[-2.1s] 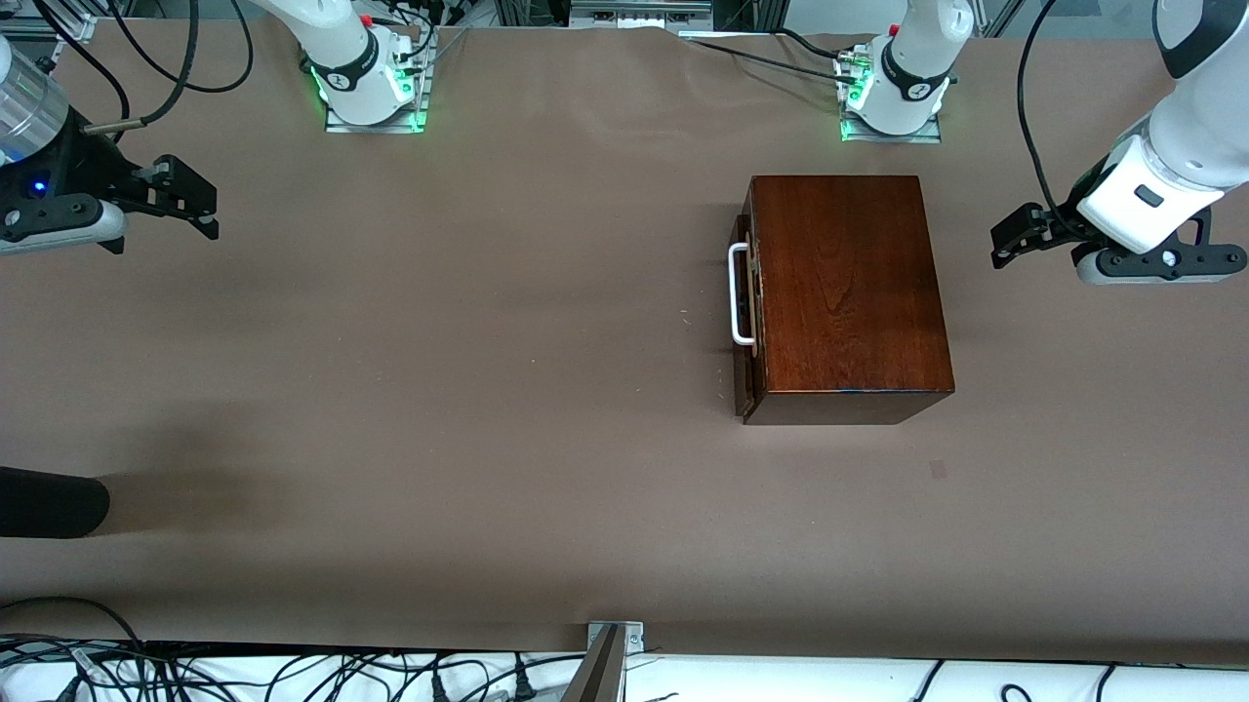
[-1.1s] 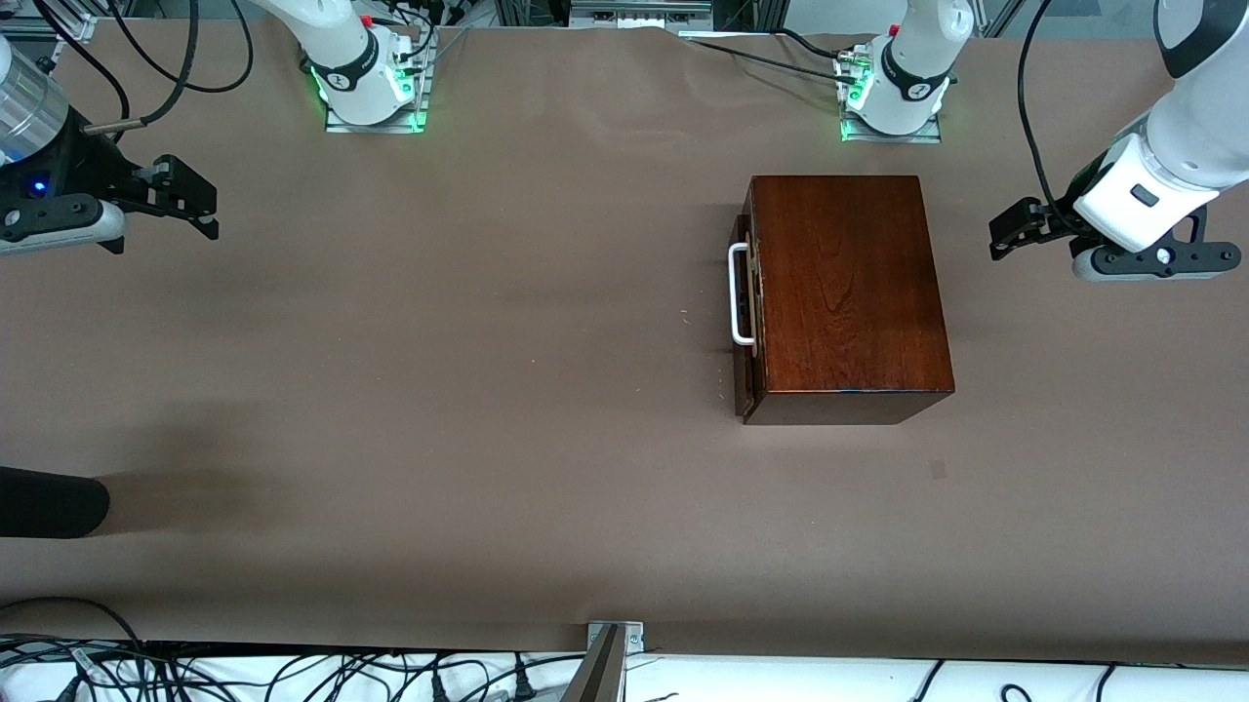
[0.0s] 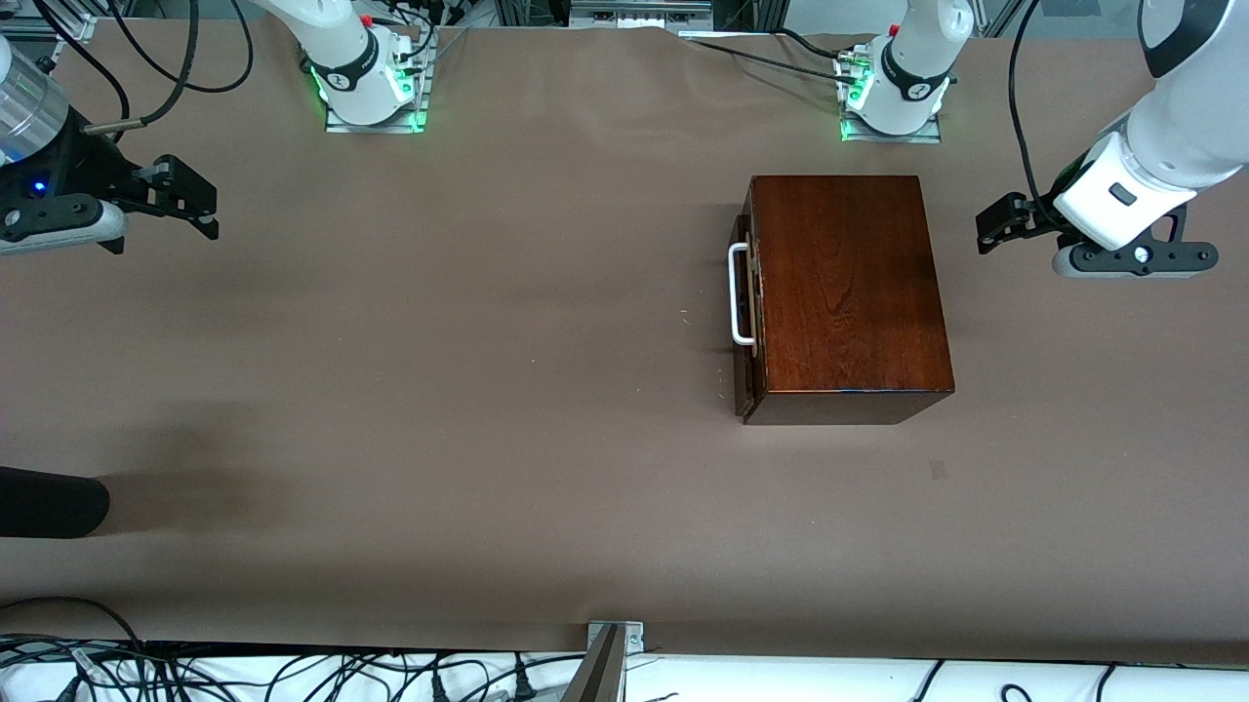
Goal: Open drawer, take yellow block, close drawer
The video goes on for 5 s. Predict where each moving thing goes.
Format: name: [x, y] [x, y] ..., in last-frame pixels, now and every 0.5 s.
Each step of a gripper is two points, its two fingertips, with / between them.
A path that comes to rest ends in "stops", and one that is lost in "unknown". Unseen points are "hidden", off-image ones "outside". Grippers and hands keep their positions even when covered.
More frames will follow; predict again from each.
wooden drawer with white handle: [833, 296] [833, 296] [833, 296] [833, 296] [833, 296] [833, 296] [832, 296] [826, 296] [820, 296] [793, 296] [765, 296]
robot's left gripper: [986, 240]/[1063, 240] [969, 231]/[1045, 234] [850, 224]/[922, 235] [735, 255]/[801, 258] [699, 267]/[759, 270] [691, 270]/[748, 270] [686, 271]/[741, 270] [683, 276]/[736, 275] [668, 276]/[721, 275] [628, 277]/[682, 278] [604, 275]/[658, 278]

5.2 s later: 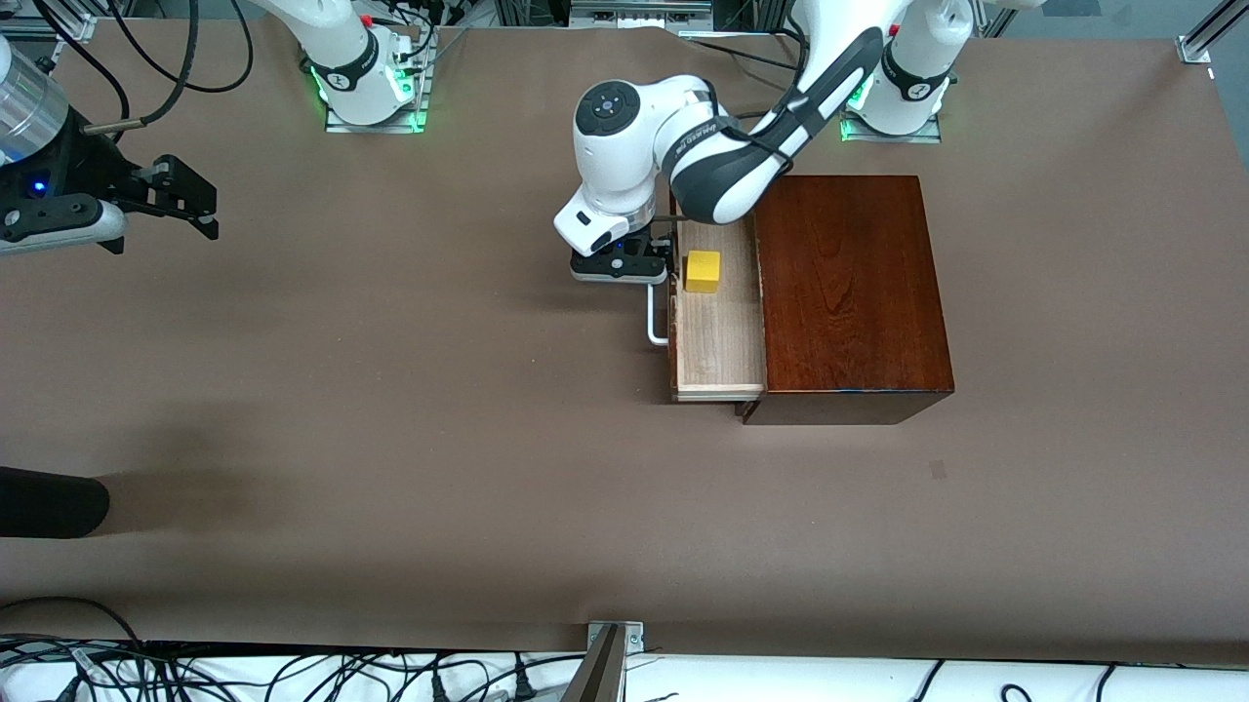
robot's left gripper: [602, 271]/[656, 274] [667, 257]/[729, 256] [797, 285]/[870, 290] [941, 296]/[1018, 308] [1017, 278]/[1095, 281] [1017, 274]/[1094, 278] [1009, 273]/[1086, 277] stops
robot's right gripper: [125, 246]/[212, 234] [126, 247]/[213, 235] [166, 263]/[249, 248] [284, 291]/[356, 268] [512, 234]/[557, 184] [668, 226]/[684, 173] [707, 255]/[710, 208] [707, 268]/[705, 220] [707, 279]/[705, 232] [707, 286]/[705, 239] [706, 285]/[705, 251]

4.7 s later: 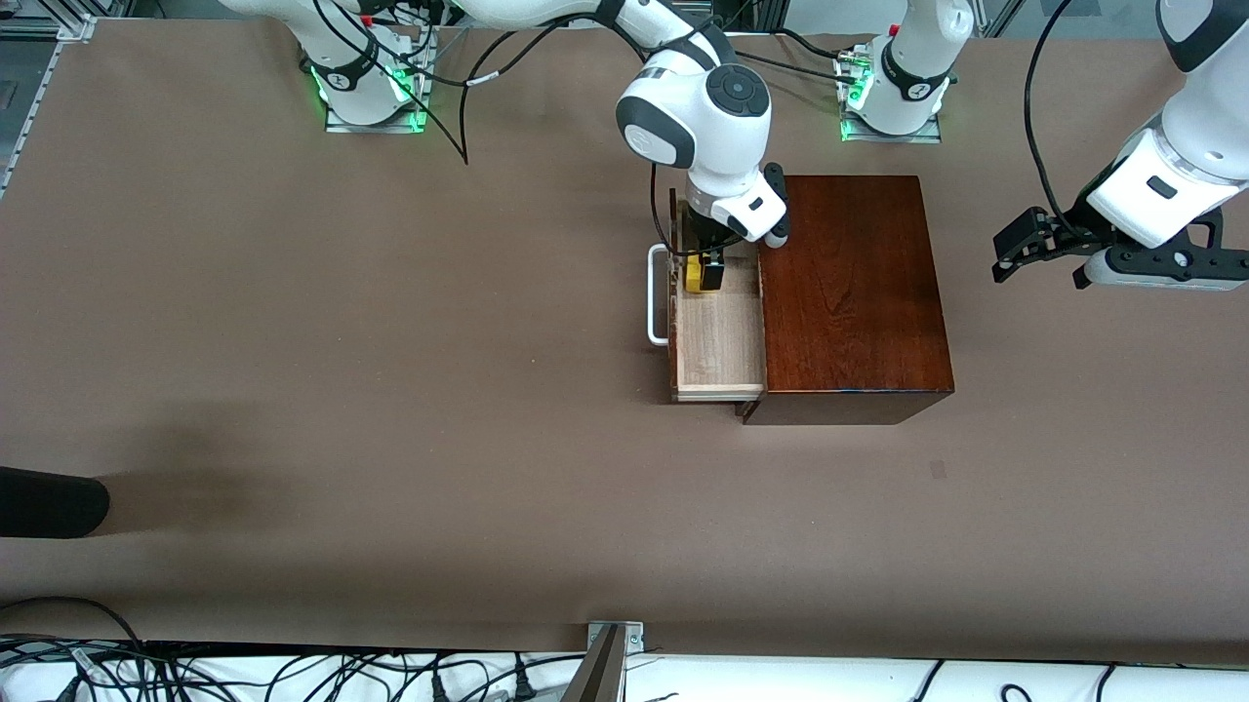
yellow block: [703, 271] [707, 270] [712, 269] [675, 276] [497, 352] [382, 367] [362, 364] [366, 346] stops
robot's left gripper: [1001, 271]/[1078, 276] [1000, 270]/[1078, 276] [1001, 269]/[1078, 275] [1001, 268]/[1078, 274] [957, 226]/[1034, 239] [788, 156]/[850, 192] [673, 163]/[713, 217] [642, 217]/[647, 278] [643, 250]/[635, 304] [655, 264]/[645, 315] [668, 264]/[659, 316]
robot's right gripper: [707, 288]/[704, 241] [707, 286]/[706, 259] [715, 286]/[716, 258] [676, 292]/[686, 261] [479, 373]/[510, 341] [348, 373]/[382, 350] [341, 374]/[372, 357] [349, 349]/[379, 340] [346, 340]/[375, 336] [345, 345]/[374, 341] [305, 348]/[360, 338]

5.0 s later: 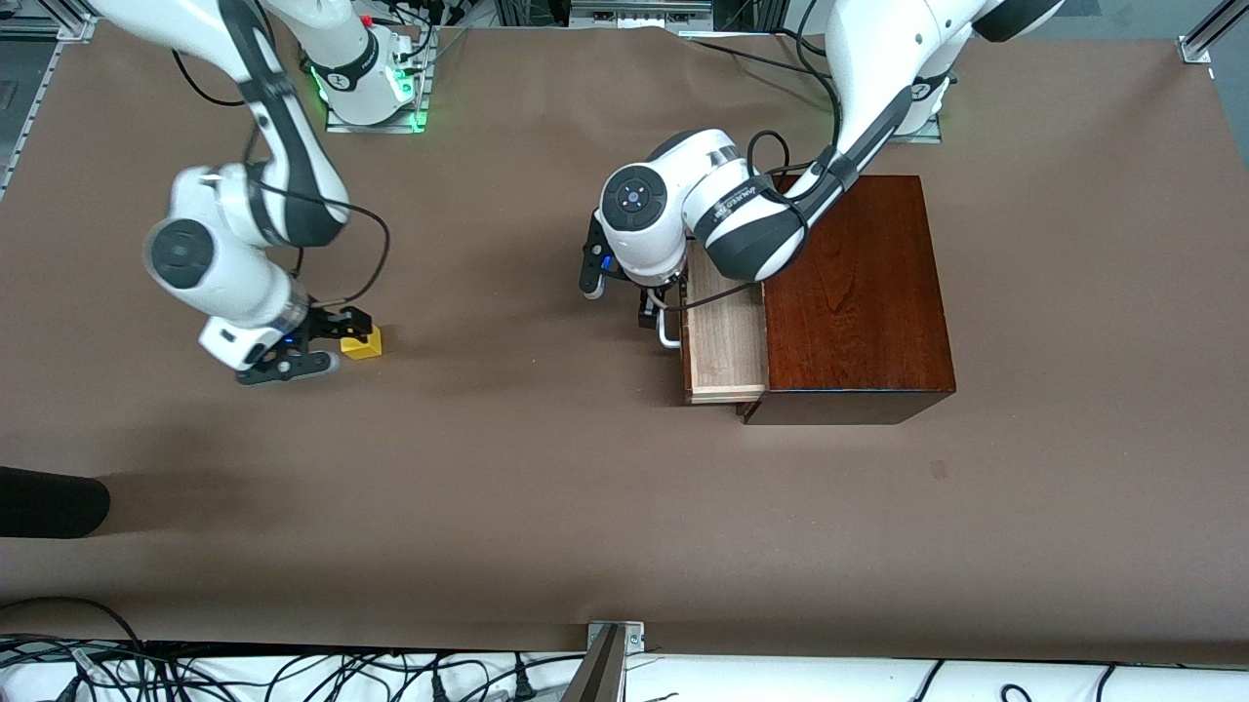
wooden drawer with white handle: [763, 296] [802, 296] [813, 296] [823, 296] [833, 296] stops
robot's left gripper: [666, 264]/[657, 316] [701, 261]/[695, 315] [730, 258]/[728, 312] [734, 251]/[733, 309] [824, 246]/[843, 313] [925, 275]/[996, 328] [1009, 259]/[1092, 283] [1032, 244]/[1115, 256] [1027, 249]/[1109, 256] [1029, 250]/[1111, 255] [1021, 253]/[1101, 259]
robot's right gripper: [308, 349]/[363, 339] [233, 331]/[302, 316] [184, 298]/[262, 280] [177, 289]/[256, 272] [162, 288]/[245, 269] [164, 288]/[246, 269] [158, 278]/[241, 260] stops

